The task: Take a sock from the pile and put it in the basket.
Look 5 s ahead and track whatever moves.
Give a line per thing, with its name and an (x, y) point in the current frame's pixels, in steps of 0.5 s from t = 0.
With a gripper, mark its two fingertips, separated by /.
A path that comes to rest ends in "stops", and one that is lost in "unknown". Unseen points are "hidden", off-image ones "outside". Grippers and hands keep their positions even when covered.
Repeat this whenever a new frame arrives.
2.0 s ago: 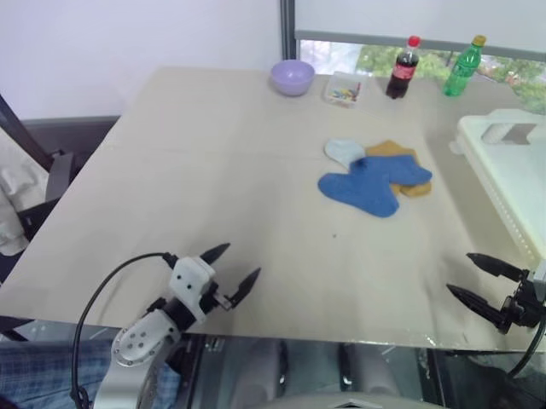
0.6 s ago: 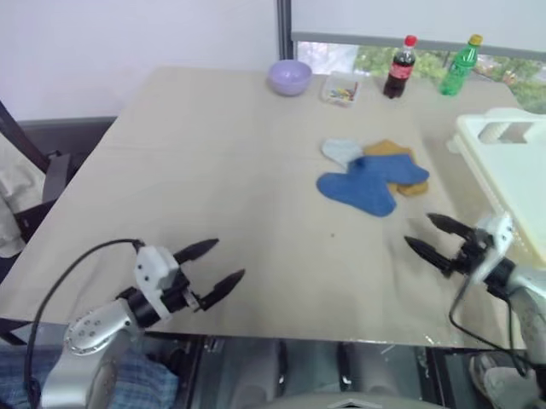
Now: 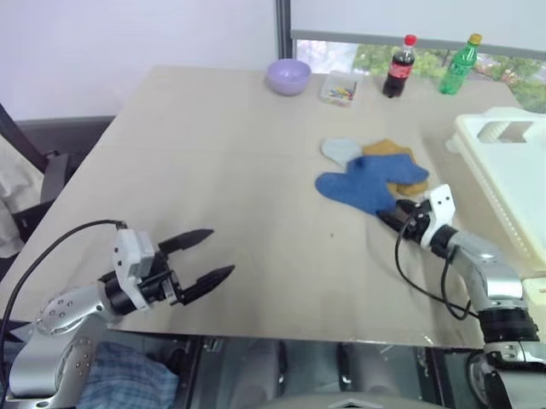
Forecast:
blue sock: (359, 192) (346, 211) (332, 243) (328, 263) (324, 255) stops
blue sock: (389, 170) (385, 168) (382, 168) (380, 168) (378, 168) (379, 167) (375, 166) (374, 165) (373, 165) (368, 163) (341, 173)
left gripper: (214, 230)/(235, 266) (214, 230)/(234, 266) (216, 229)/(236, 265) (219, 228)/(238, 263) (218, 229)/(236, 265) (216, 234)/(232, 270) (218, 234)/(235, 270) (220, 231)/(237, 266) (224, 229)/(241, 264) (228, 227)/(245, 261) (230, 225)/(247, 260)
right gripper: (377, 212)/(397, 201) (363, 237)/(372, 230) (357, 271)/(359, 266) (362, 281)/(365, 274) (362, 262)/(370, 245) (376, 235)/(387, 215) (396, 170)/(404, 166) (396, 168)/(399, 164) (399, 170)/(403, 166) (388, 163)/(392, 158) (340, 181)/(343, 178)

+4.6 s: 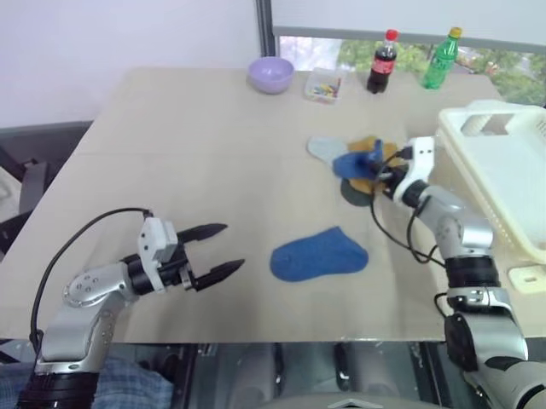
blue sock: (360, 163) (337, 176) (316, 192) (310, 212) (322, 206) (320, 208) (320, 208) (316, 209) (315, 222) (322, 246) (325, 260)
left gripper: (228, 225)/(245, 260) (230, 225)/(247, 260) (232, 226)/(248, 261) (230, 228)/(246, 263) (235, 216)/(253, 245) (253, 199)/(277, 216) (271, 192)/(291, 205) (276, 202)/(277, 205) (276, 221)/(278, 224) (276, 238)/(278, 241) (280, 253)/(281, 257)
right gripper: (369, 167)/(373, 163) (332, 185)/(335, 181) (305, 205)/(307, 202) (322, 222)/(323, 218) (352, 201)/(355, 197) (352, 211)/(354, 207) (352, 215)/(355, 212) (351, 215)/(353, 212) (351, 217)/(353, 214) (365, 242)/(368, 239) (370, 258)/(372, 255)

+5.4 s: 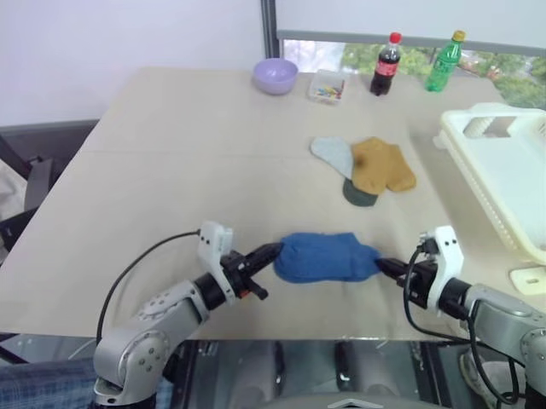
blue sock: (323, 261) (323, 261) (326, 262) (328, 262) (328, 262) (332, 260) (339, 260) (345, 261) (351, 259) (360, 256) (362, 256)
blue sock: (328, 256) (324, 257) (326, 258) (328, 258) (329, 257) (330, 257) (337, 257) (344, 257) (350, 256) (359, 253) (361, 254)
left gripper: (282, 244)/(283, 247) (279, 251)/(280, 255) (283, 252)/(283, 255) (283, 250)/(286, 254) (281, 243)/(296, 249) (322, 279)/(326, 284) (337, 262)/(340, 266) (350, 245)/(352, 249) (356, 237)/(358, 241) (354, 229)/(357, 233) (357, 228)/(359, 232)
right gripper: (375, 262)/(378, 259) (363, 248)/(381, 237) (335, 249)/(344, 225) (326, 269)/(329, 245) (328, 269)/(330, 245) (329, 270)/(332, 245) (332, 271)/(333, 240) (335, 273)/(334, 234) (341, 269)/(342, 227) (353, 257)/(358, 217) (372, 258)/(381, 219)

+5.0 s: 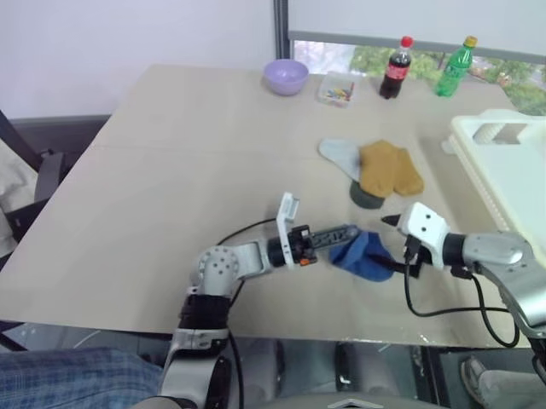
blue sock: (362, 256) (367, 258) (367, 258) (367, 258) (370, 261) (367, 261) (389, 230) (479, 175) (516, 181) (518, 187) (516, 187)
blue sock: (361, 254) (368, 256) (368, 256) (368, 256) (370, 258) (367, 259) (389, 228) (479, 173) (516, 179) (518, 186) (516, 187)
left gripper: (357, 228)/(359, 232) (376, 245)/(378, 249) (378, 235)/(380, 238) (377, 231)/(379, 233) (376, 228)/(378, 231) (373, 230)/(375, 233) (351, 227)/(360, 250) (369, 205)/(382, 231) (378, 198)/(392, 226) (366, 197)/(381, 226) (293, 225)/(308, 248)
right gripper: (372, 258)/(381, 219) (392, 267)/(414, 239) (367, 255)/(387, 233) (361, 258)/(380, 237) (372, 263)/(397, 250) (372, 265)/(381, 260) (394, 236)/(400, 231) (484, 184)/(488, 180) (521, 191)/(524, 186) (519, 181)/(515, 170) (426, 243)/(443, 222)

